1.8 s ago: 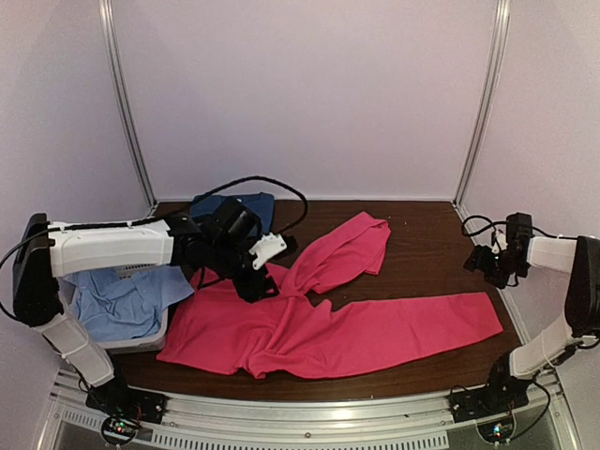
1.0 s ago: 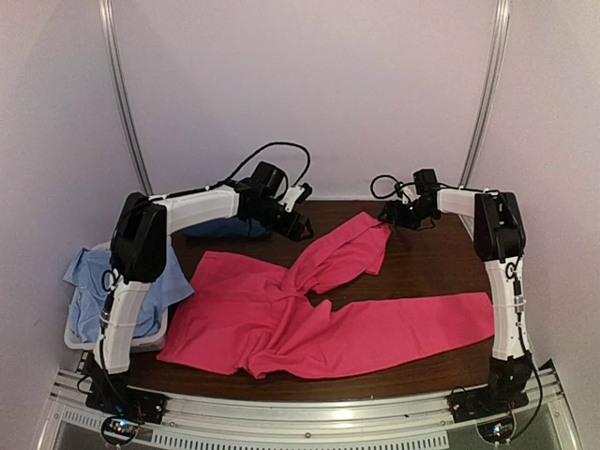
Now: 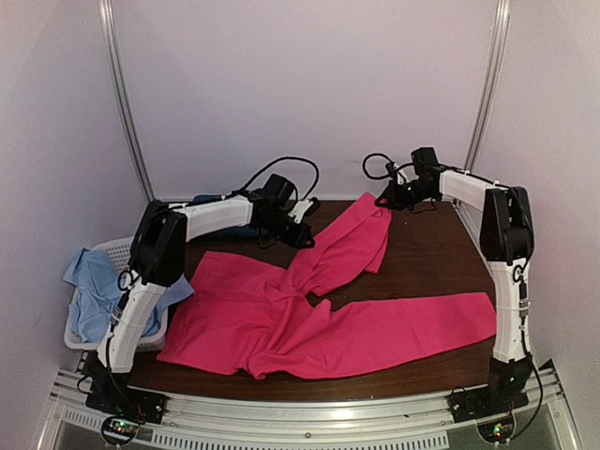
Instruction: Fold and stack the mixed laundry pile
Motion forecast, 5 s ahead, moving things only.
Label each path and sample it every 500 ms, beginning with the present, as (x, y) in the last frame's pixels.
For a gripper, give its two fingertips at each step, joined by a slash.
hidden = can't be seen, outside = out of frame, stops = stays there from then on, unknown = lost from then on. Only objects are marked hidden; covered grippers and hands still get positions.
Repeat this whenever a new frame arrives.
pink trousers: (312, 307) (315, 315) (317, 321) (315, 317) (316, 314) stops
left gripper: (309, 247)/(314, 246) (322, 283)/(327, 281) (322, 299)/(329, 296) (279, 244)/(292, 239) (275, 262)/(285, 261) (249, 253)/(254, 251) (230, 259)/(235, 257) (243, 262)/(248, 260) stops
right gripper: (375, 202)/(378, 205) (411, 239)/(413, 243) (442, 269)/(444, 274) (446, 267)/(448, 272) (439, 254)/(441, 258) (438, 249)/(440, 254) (439, 241)/(444, 249) (436, 239)/(443, 245) (447, 232)/(455, 237) (461, 242)/(470, 244) (471, 231)/(476, 233)

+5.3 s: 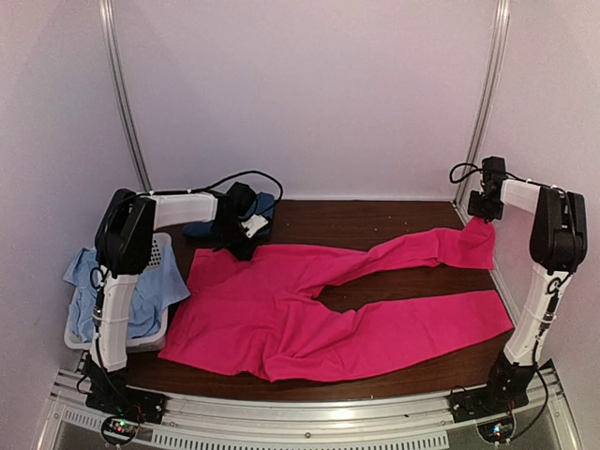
pink trousers: (316, 308) (324, 298) (327, 288) (330, 278) (330, 279) (330, 280) (331, 282) (332, 282) (327, 283) stops
left gripper: (245, 261)/(249, 259) (228, 262)/(233, 260) (230, 252)/(235, 249) (236, 238)/(240, 235) (265, 247)/(273, 242) (296, 259)/(308, 252) (305, 270)/(321, 262) (299, 267)/(318, 260) (257, 233)/(272, 224) (208, 226)/(220, 219) (201, 231)/(208, 227)
right gripper: (478, 217)/(483, 219) (492, 207)/(496, 210) (495, 199)/(498, 202) (491, 193)/(495, 197) (483, 193)/(487, 196) (477, 192)/(481, 195) (478, 190)/(481, 193) (480, 189)/(483, 192) (474, 205)/(478, 208) (471, 212)/(475, 214) (471, 211)/(474, 213)

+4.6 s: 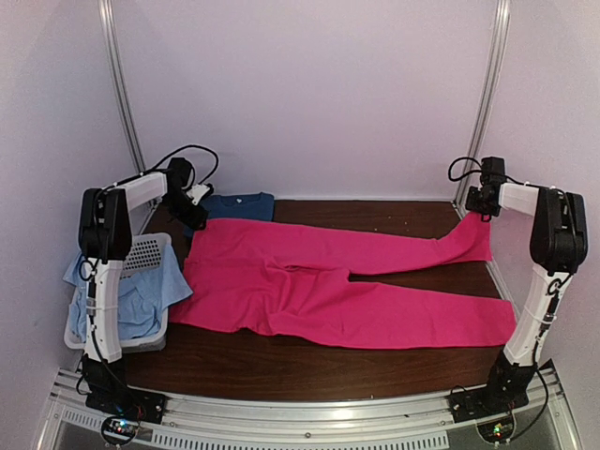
pink trousers: (324, 283) (324, 283) (323, 282) (323, 273) (322, 265) (321, 260) (321, 259) (321, 268) (321, 268) (321, 268) (324, 263)
left gripper: (195, 231)/(206, 226) (203, 231)/(209, 228) (193, 225)/(198, 222) (180, 222)/(184, 218) (171, 219)/(173, 213) (180, 210)/(182, 204) (190, 204)/(194, 197) (200, 223)/(211, 210) (191, 274)/(203, 264) (192, 275)/(203, 265) (212, 290)/(225, 280)
right gripper: (471, 211)/(474, 213) (471, 211)/(474, 213) (472, 213)/(476, 216) (486, 209)/(489, 212) (496, 204)/(498, 208) (482, 199)/(485, 202) (466, 195)/(469, 198) (433, 209)/(438, 218) (411, 283)/(418, 291) (422, 294)/(428, 300) (430, 276)/(435, 281)

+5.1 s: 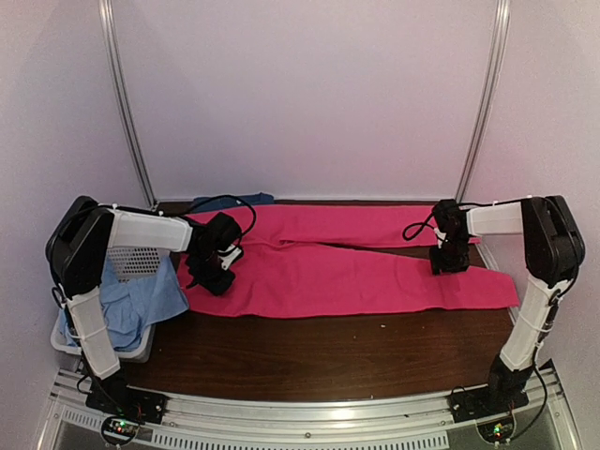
left gripper: (217, 295)/(231, 285) (210, 319)/(222, 307) (223, 310)/(233, 300) (225, 302)/(234, 292) (211, 292)/(221, 280) (204, 282)/(211, 270) (203, 282)/(211, 270) (211, 290)/(219, 279) (209, 328)/(219, 318) (211, 334)/(220, 323) (207, 323)/(212, 318)
right gripper: (432, 271)/(438, 276) (446, 277)/(452, 281) (432, 271)/(437, 275) (413, 264)/(420, 272) (370, 283)/(382, 294) (325, 326)/(337, 333) (327, 323)/(335, 327) (346, 278)/(350, 282) (352, 276)/(355, 279) stops

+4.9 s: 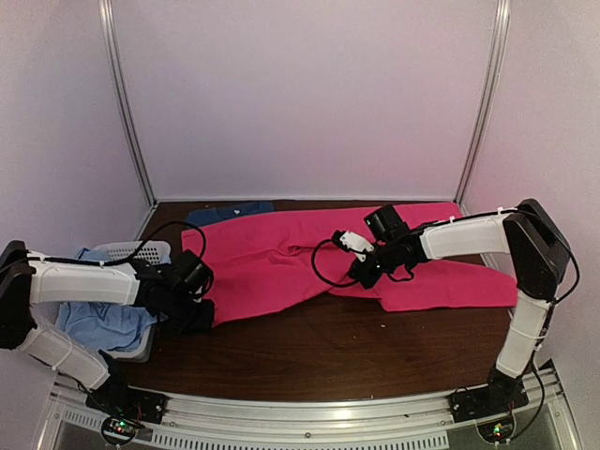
pink trousers: (334, 260) (335, 253) (337, 245) (340, 242) (345, 246) (345, 246) (346, 248) (348, 253) stops
left gripper: (208, 328)/(213, 323) (198, 286)/(203, 282) (188, 244)/(193, 241) (184, 218)/(191, 214) (188, 220)/(202, 213) (195, 240)/(209, 235) (193, 245)/(207, 241) (181, 237)/(195, 233) stops
right gripper: (351, 276)/(354, 279) (337, 251)/(341, 254) (324, 226)/(328, 229) (324, 208)/(330, 213) (348, 203)/(358, 214) (382, 222)/(390, 229) (399, 234)/(406, 239) (399, 238)/(407, 244) (335, 237)/(349, 249) (275, 253)/(290, 266) (266, 260)/(280, 271)

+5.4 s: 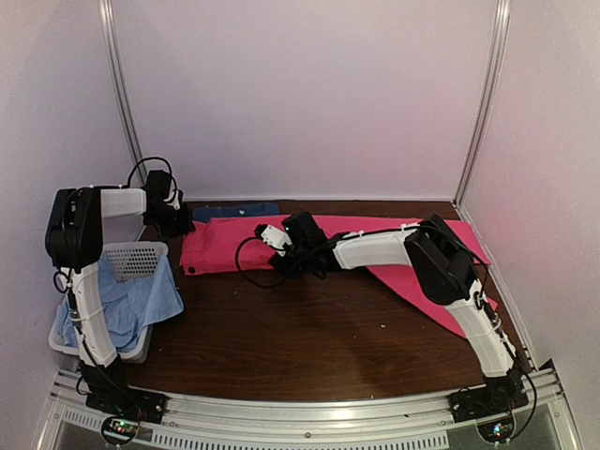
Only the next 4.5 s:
left gripper: (186, 234)/(195, 229) (188, 227)/(201, 221) (190, 236)/(202, 232) (196, 236)/(203, 233) (203, 221)/(210, 218) (210, 208)/(216, 205) (213, 222)/(218, 219) (210, 234)/(224, 231) (208, 243)/(224, 241) (209, 245)/(226, 244)
right gripper: (270, 262)/(282, 273) (274, 260)/(285, 269) (277, 258)/(289, 268) (279, 257)/(290, 267) (286, 253)/(298, 264) (293, 248)/(305, 261) (294, 248)/(306, 260) stops

